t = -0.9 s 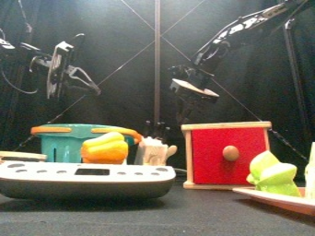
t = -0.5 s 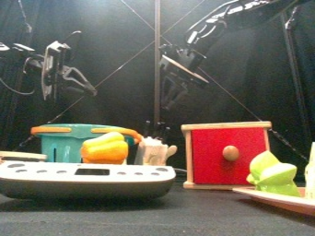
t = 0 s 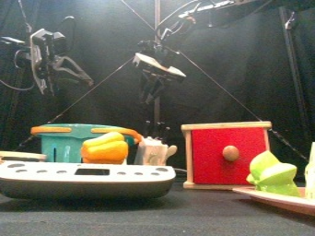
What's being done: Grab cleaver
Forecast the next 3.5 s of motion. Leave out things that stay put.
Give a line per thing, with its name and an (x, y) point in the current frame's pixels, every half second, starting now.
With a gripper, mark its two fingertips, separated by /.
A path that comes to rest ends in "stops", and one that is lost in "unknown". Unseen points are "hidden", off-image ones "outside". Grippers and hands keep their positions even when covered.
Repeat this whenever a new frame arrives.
left gripper: (93, 83)/(89, 85) (89, 81)/(85, 83) (88, 82)/(85, 84) (88, 82)/(84, 85) (87, 83)/(84, 85) (87, 84)/(84, 86) stops
right gripper: (141, 102)/(148, 103) (137, 119)/(156, 121) (138, 131)/(157, 132) (137, 133)/(155, 134) (137, 134)/(154, 135) (137, 134)/(153, 135) (143, 136)/(150, 137) (144, 137)/(150, 137)

